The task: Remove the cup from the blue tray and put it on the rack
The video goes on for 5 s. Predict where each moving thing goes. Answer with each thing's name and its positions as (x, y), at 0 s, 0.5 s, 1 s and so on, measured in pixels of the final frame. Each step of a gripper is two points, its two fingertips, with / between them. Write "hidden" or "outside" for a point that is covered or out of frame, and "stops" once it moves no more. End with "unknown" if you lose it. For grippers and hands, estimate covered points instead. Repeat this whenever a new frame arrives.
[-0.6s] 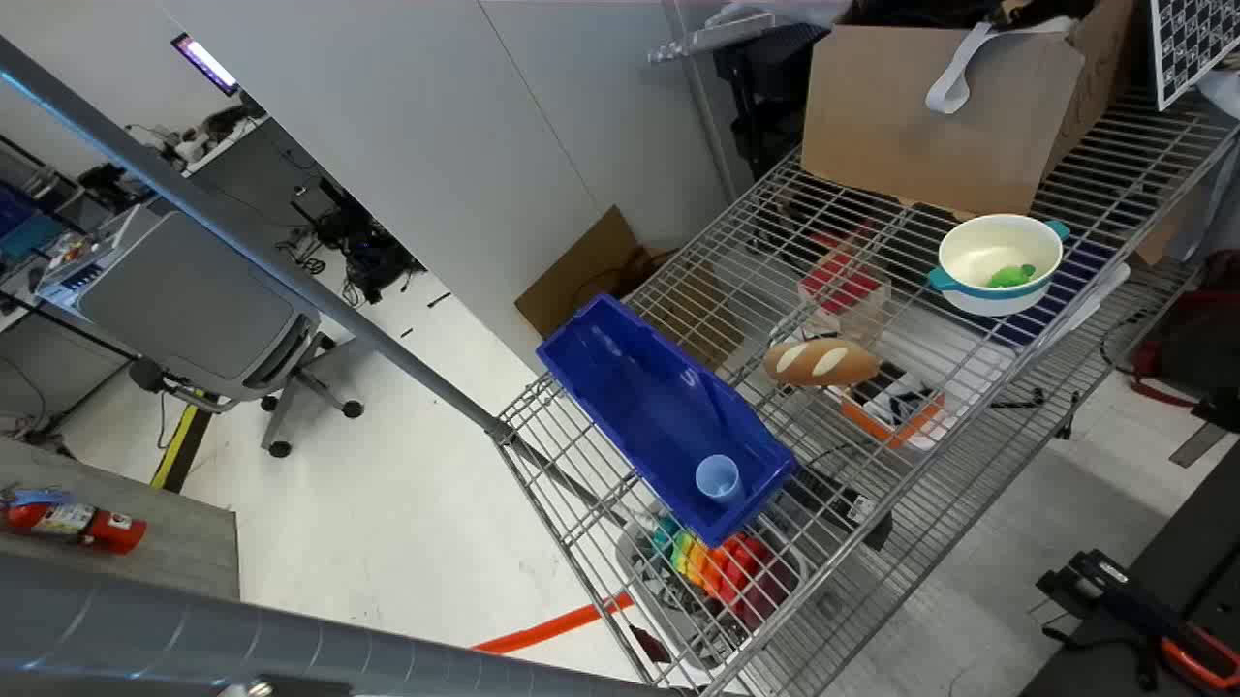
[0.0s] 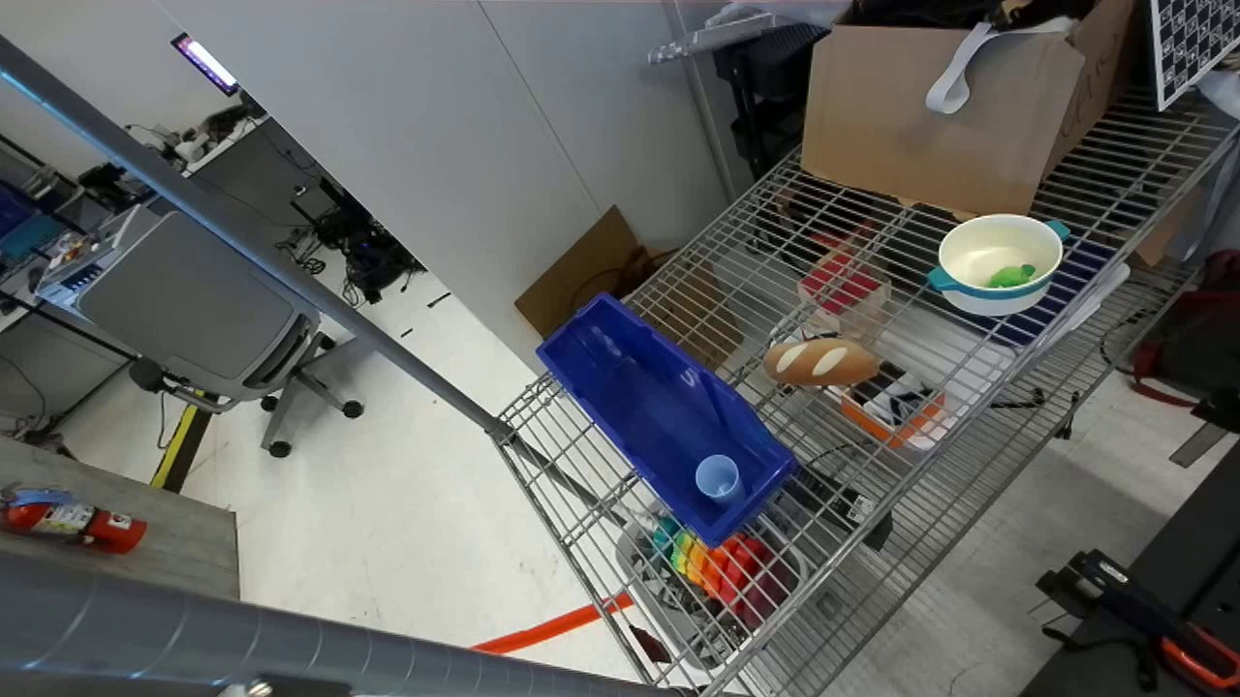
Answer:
gripper: outside outside (1124, 149)/(1018, 263) (859, 272)/(787, 350) (809, 400)/(755, 469) (779, 433)/(729, 499) (759, 435)/(711, 495) (750, 443)/(709, 497) (734, 458)/(715, 486) (724, 469)/(710, 496) (686, 401)/(672, 430)

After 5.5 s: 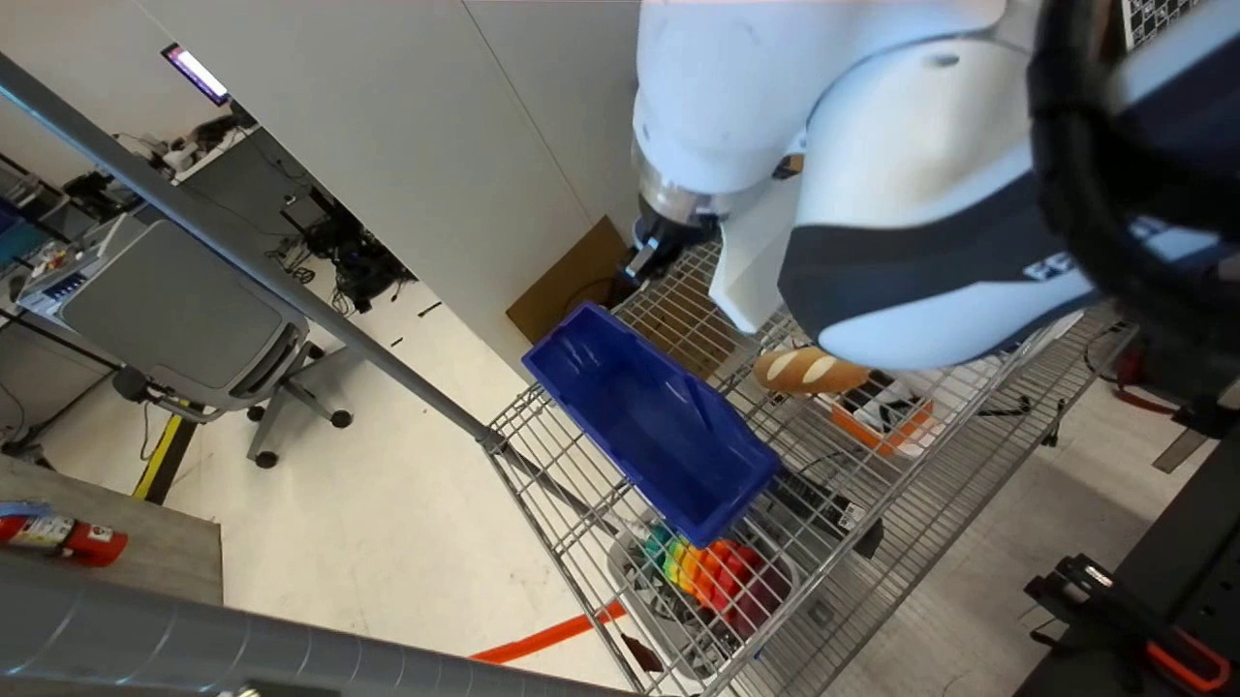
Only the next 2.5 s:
small light blue cup: hidden (723, 219) (758, 215) (787, 272) (793, 296) (789, 302)
gripper: (689, 233)/(667, 258) (747, 200)/(720, 217) (781, 203)/(754, 217) (812, 264)/(786, 275) (816, 292)/(792, 301) (817, 291)/(773, 309)

